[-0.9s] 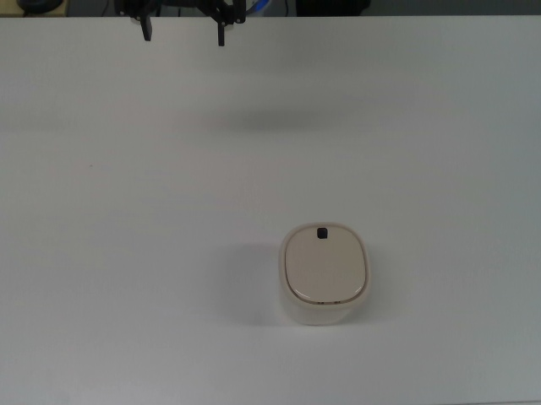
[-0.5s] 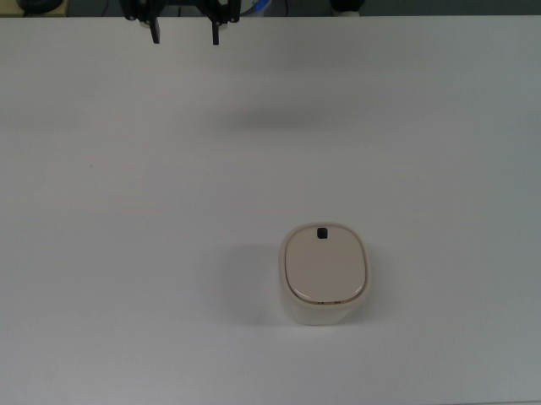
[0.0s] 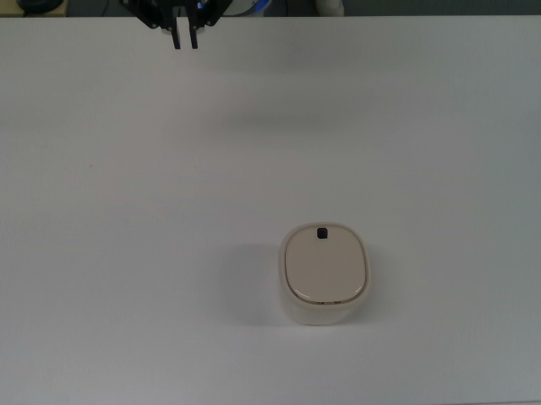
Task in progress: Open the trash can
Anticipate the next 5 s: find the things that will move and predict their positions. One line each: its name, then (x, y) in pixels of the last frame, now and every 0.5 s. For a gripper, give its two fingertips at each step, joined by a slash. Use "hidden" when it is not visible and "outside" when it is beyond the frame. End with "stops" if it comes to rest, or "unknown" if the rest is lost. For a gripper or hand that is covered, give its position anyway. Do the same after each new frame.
beige trash can lid: (325, 264) (325, 264) (325, 264) (325, 264) (325, 264) (325, 264) (325, 264) (328, 263) (333, 282) stops
gripper: (176, 44)/(195, 43) (188, 45)/(189, 45) (224, 108)/(225, 108) (275, 166)/(275, 166) (295, 210)/(295, 210) (314, 231)/(315, 231) (323, 240)/(323, 240) (322, 231)/(322, 231) (275, 140)/(276, 140) (221, 51)/(222, 51) (211, 55)/(218, 54)

